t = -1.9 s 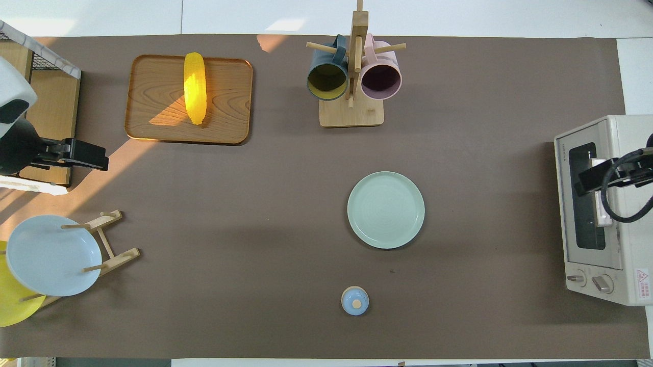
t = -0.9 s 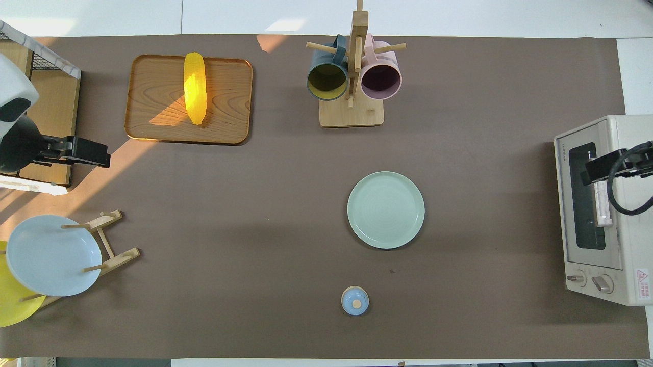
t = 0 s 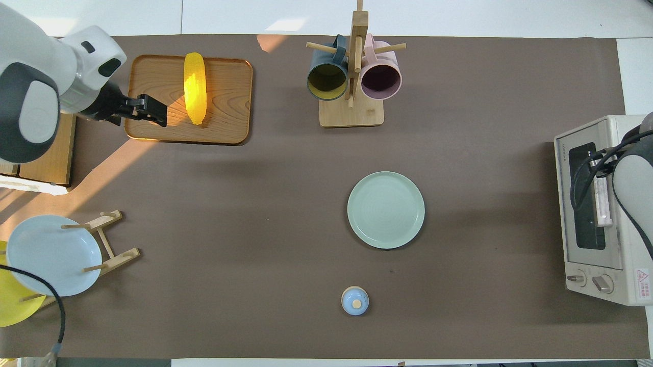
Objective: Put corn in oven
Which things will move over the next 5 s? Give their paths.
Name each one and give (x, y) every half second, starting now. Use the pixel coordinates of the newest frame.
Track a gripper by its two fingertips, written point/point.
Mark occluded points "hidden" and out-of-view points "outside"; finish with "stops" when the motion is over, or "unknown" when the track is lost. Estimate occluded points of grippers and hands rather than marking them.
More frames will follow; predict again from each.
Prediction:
yellow corn cob: (195, 89) (195, 89) (195, 89) (195, 89) (194, 89) (192, 83) (175, 104) (248, 168) (330, 216) (374, 215) (379, 211)
oven door with glass window: (589, 195) (588, 195) (584, 195) (560, 196) (540, 199) (530, 200) stops
robot's left gripper: (163, 118)/(120, 118) (202, 87)/(166, 87) (207, 84)/(173, 83) (209, 85)/(177, 82) (204, 85)/(185, 83) (202, 79)/(183, 78) (187, 98)/(164, 99) (255, 161)/(232, 161) (338, 206)/(316, 207) (385, 205)/(364, 207) (389, 202)/(367, 205)
robot's right gripper: (599, 172)/(599, 172) (601, 177)/(601, 177) (594, 177)/(594, 177) (541, 179)/(540, 179) (506, 184)/(505, 184) (491, 195)/(491, 195) (501, 185)/(487, 184) (536, 181)/(503, 178) (549, 173)/(517, 170) (517, 173)/(486, 171) (523, 173)/(484, 170)

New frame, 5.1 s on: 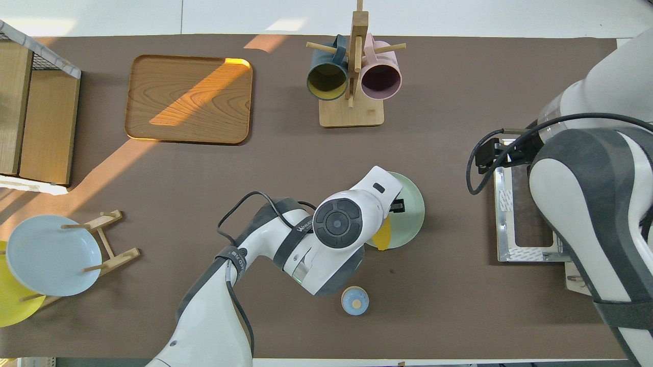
yellow corn cob: (379, 211) (379, 211) (379, 211) hidden hidden hidden hidden (402, 212) hidden (508, 192) (585, 182)
pale green plate: (386, 210) (386, 210) (386, 210) hidden (386, 210) (386, 210) (386, 210) (392, 209) hidden (505, 189) (579, 182)
robot's left gripper: (389, 202)/(365, 205) (342, 171)/(302, 176) (223, 146)/(181, 147) (135, 150)/(89, 149) (96, 155)/(42, 152) (87, 152)/(31, 150) (94, 165)/(39, 163) (98, 158)/(43, 156) stops
robot's right gripper: (526, 172)/(482, 169) (500, 172)/(453, 172) (419, 182)/(374, 179) (367, 200)/(326, 198) (353, 213)/(331, 212) (351, 213)/(331, 212) (354, 215)/(337, 214) (351, 213)/(349, 213) (396, 190)/(395, 190) (455, 183)/(454, 183) (522, 180)/(521, 180)

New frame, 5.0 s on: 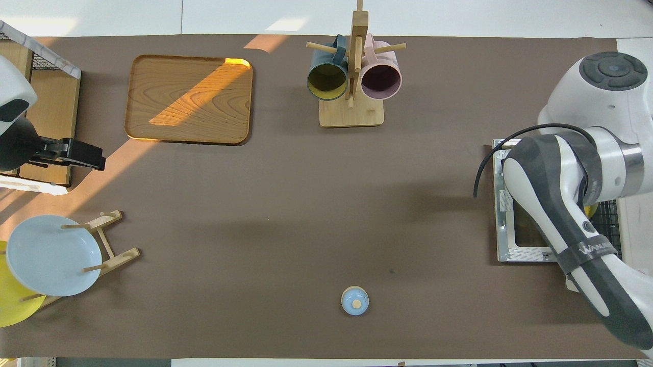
yellow corn cob: (588, 181) (602, 190) hidden (584, 208) hidden (581, 208) (581, 208) (581, 208) (581, 208) (582, 208) (596, 207)
pale green plate: (582, 181) (598, 192) (593, 201) (580, 205) (578, 205) (584, 205) (585, 205) (585, 205) (585, 205) (586, 205) (599, 204)
robot's right gripper: (523, 181)/(522, 181) (534, 186)/(533, 186) (556, 194)/(554, 194) (562, 201)/(551, 201) (561, 189)/(534, 191) (505, 180)/(482, 180) (488, 187)/(466, 187) (487, 191)/(469, 190) (478, 194)/(478, 194) (490, 197)/(489, 197) (509, 195)/(508, 195)

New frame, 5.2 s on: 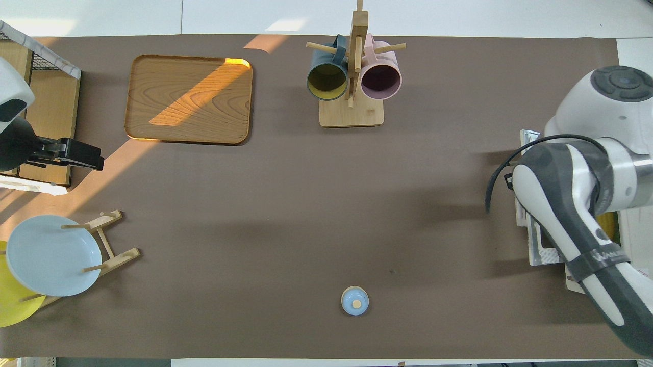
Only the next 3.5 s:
pale green plate: (605, 204) (616, 203) stops
oven door with glass window: (544, 198) (570, 195) (576, 195) (576, 195) (581, 195) (589, 195) stops
robot's right gripper: (527, 193)/(526, 193) (586, 190)/(586, 190) (605, 195)/(605, 195) (584, 188)/(584, 188) (570, 192)/(570, 192) (603, 196)/(602, 196) (648, 182)/(612, 188) (641, 173)/(586, 182)

